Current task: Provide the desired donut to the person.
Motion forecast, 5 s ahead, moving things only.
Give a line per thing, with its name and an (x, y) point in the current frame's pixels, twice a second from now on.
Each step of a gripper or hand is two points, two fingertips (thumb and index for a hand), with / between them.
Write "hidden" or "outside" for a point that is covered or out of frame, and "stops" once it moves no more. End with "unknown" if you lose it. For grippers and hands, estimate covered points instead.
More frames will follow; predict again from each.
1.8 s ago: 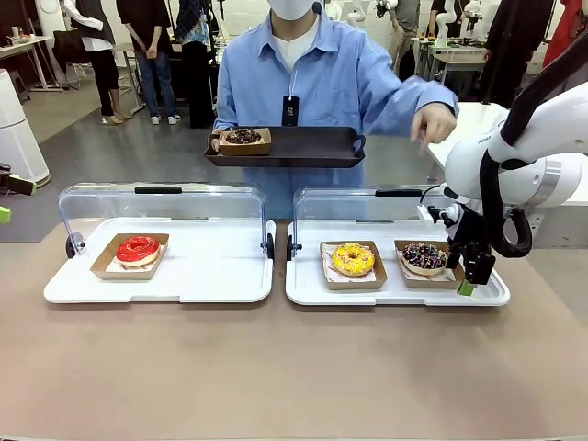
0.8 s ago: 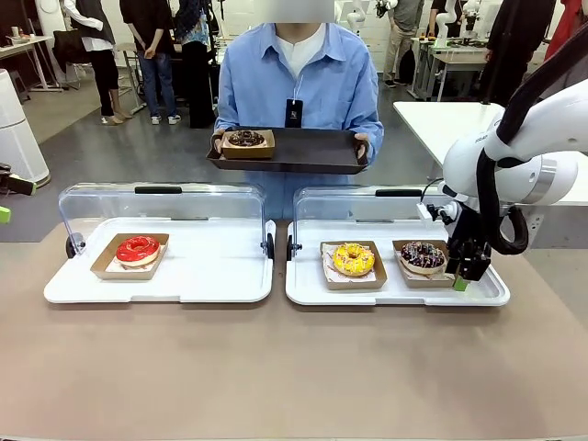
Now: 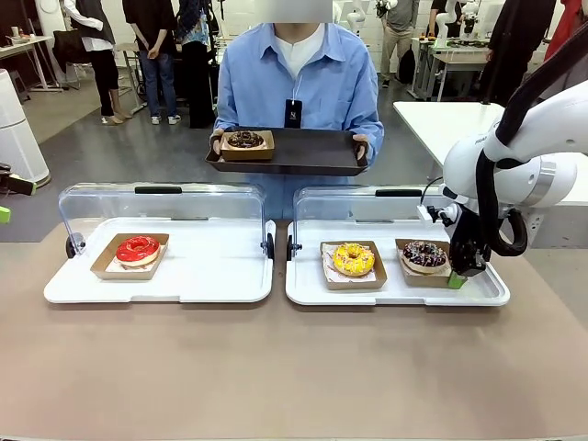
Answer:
white-drizzled chocolate donut in paper box: (427, 263) (426, 265) (435, 237) (439, 176) (438, 148) (437, 149) (437, 149) (437, 149) (417, 113) (374, 121) (343, 139)
sprinkled chocolate donut in paper box: (247, 144) (247, 143) (248, 142) (245, 138) (234, 145) (229, 164) (229, 169) stops
black serving tray: (287, 151) (287, 150) (288, 149) (287, 145) (280, 153) (280, 171) (281, 176) (282, 175) stops
hand on the left: (220, 134)/(220, 153) (219, 133)/(219, 151) (218, 132)/(219, 150) (214, 129)/(215, 147) (201, 133)/(201, 155) (188, 150)/(192, 176) stops
hand on the right: (355, 137)/(358, 157) (354, 136)/(358, 156) (354, 135)/(359, 155) (355, 131)/(359, 151) (355, 139)/(362, 159) (360, 154)/(369, 177) (363, 158)/(372, 182) (365, 156)/(374, 182) (368, 155)/(377, 182) (370, 153)/(377, 181) (373, 152)/(377, 179)
robot's right gripper: (452, 285)/(452, 286) (452, 283)/(452, 283) (469, 246)/(469, 246) (483, 173)/(483, 174) (475, 147)/(475, 148) (476, 150)/(476, 150) (476, 149)/(477, 150) (476, 149)/(477, 150) (449, 115)/(450, 116) (394, 121)/(394, 122) (363, 146)/(363, 147)

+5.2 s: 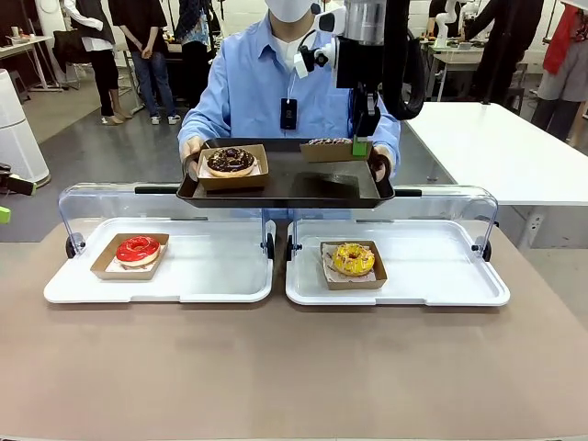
white-drizzled chocolate donut in paper box: (334, 150) (332, 161) (331, 164) (334, 169) (334, 174) (334, 175) (334, 175) (333, 176) (331, 174) (333, 164) (358, 150)
sprinkled chocolate donut in paper box: (233, 166) (233, 165) (231, 165) (231, 166) (230, 170) (230, 169) (230, 169) (229, 171) (226, 170) (232, 159) (270, 149)
black serving tray: (286, 173) (286, 173) (285, 172) (284, 173) (283, 175) (282, 175) (282, 175) (281, 176) (279, 175) (283, 165) (314, 155)
hand on the left: (191, 153)/(195, 177) (191, 152)/(196, 175) (190, 152)/(195, 175) (190, 152)/(195, 176) (189, 154)/(194, 180) (189, 154)/(193, 179) (188, 154)/(193, 179) (186, 157)/(191, 182) (183, 156)/(188, 181) (191, 145)/(195, 169) (233, 139)/(237, 159)
hand on the right: (375, 152)/(378, 178) (373, 151)/(378, 177) (372, 150)/(376, 176) (374, 153)/(375, 178) (373, 157)/(375, 182) (372, 156)/(375, 181) (372, 156)/(374, 181) (368, 154)/(372, 180) (365, 151)/(371, 177) (364, 145)/(371, 167) (371, 136)/(379, 151)
robot's right gripper: (358, 154)/(358, 155) (355, 166)/(356, 167) (356, 170)/(356, 170) (360, 179)/(360, 179) (358, 177)/(365, 188) (357, 176)/(365, 188) (356, 168)/(368, 186) (362, 156)/(376, 175) (484, 118)/(512, 144) (578, 159)/outside (563, 166)/(585, 194)

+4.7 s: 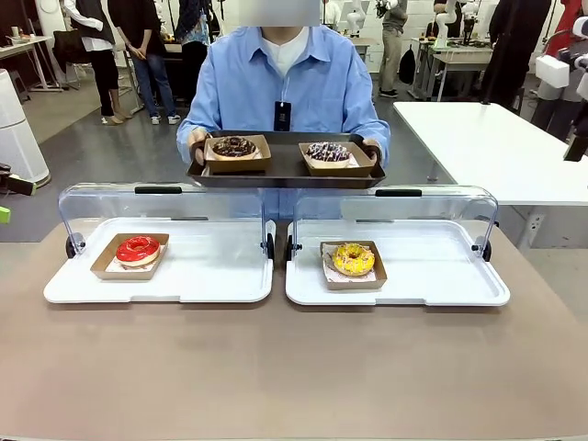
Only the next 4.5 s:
white-drizzled chocolate donut in paper box: (334, 158) (374, 145) (414, 131) (417, 119) (425, 122) (458, 131) (492, 139) (499, 143) stops
sprinkled chocolate donut in paper box: (236, 152) (293, 147) (351, 142) (400, 138) (429, 142) (472, 151) (510, 160) (520, 163) stops
black serving tray: (286, 160) (333, 151) (381, 142) (402, 134) (424, 136) (464, 144) (500, 153) (507, 156) stops
hand on the left: (198, 139)/(200, 162) (256, 139)/(261, 157) (315, 140)/(322, 152) (378, 144)/(383, 153) (419, 149)/(425, 156) (469, 160)/(474, 168) (513, 171)/(518, 180) (523, 173)/(530, 181) stops
hand on the right: (364, 142)/(372, 161) (376, 131)/(383, 144) (387, 120)/(395, 127) (378, 110)/(393, 110) (383, 112)/(398, 114) (423, 122)/(432, 124) (461, 131)/(465, 133) (467, 135)/(471, 135) stops
robot's right gripper: (572, 163)/outside (568, 163)/outside (572, 163)/outside (572, 163)/outside (549, 160)/(568, 183) (556, 155)/(586, 178) (574, 197)/outside (573, 211)/outside (572, 207)/outside (572, 206)/outside

